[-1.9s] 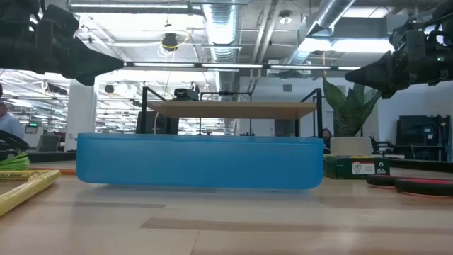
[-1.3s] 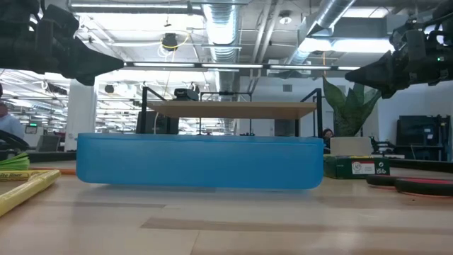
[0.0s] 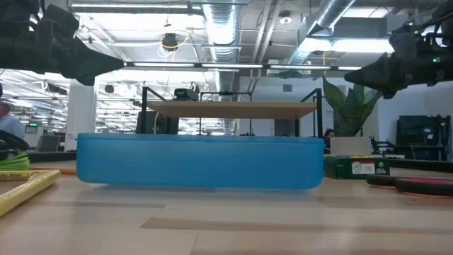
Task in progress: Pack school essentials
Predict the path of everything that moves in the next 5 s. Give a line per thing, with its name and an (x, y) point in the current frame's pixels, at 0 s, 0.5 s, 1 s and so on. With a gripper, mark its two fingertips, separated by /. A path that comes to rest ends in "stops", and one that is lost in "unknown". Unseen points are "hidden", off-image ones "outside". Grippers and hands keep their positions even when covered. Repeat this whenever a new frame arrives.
robot's right gripper: (344, 77)/(344, 78) (344, 81)/(344, 82) (344, 80)/(344, 81) (345, 45)/(345, 47) (322, 52)/(322, 53) (306, 69)/(307, 71) (333, 81)/(327, 88) (366, 94)/(353, 102) (427, 117)/(406, 124) outside/(428, 163) outside

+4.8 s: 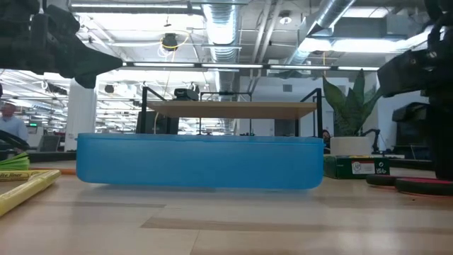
robot's right gripper: outside outside/(447, 195) outside/(441, 183) outside outside outside/(445, 178) (407, 160)/(383, 156) (401, 177)/(378, 172) (406, 171)/(382, 166) (419, 169)/(389, 166) (427, 195)/(401, 189)

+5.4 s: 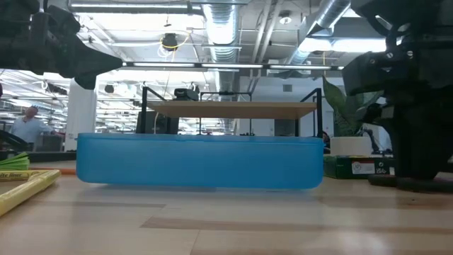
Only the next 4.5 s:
red and black scissors: (435, 184) (426, 169) (380, 127) (270, 92) (222, 113) (209, 137) (200, 160) (193, 178) stops
robot's right gripper: (414, 192)/(406, 190) (404, 174)/(396, 173) (350, 118)/(343, 120) (234, 62)/(231, 66) (185, 97)/(184, 99) (169, 111)/(170, 115) (150, 86)/(154, 94) (154, 34)/(155, 46) (173, 37)/(172, 48) (175, 30)/(173, 41)

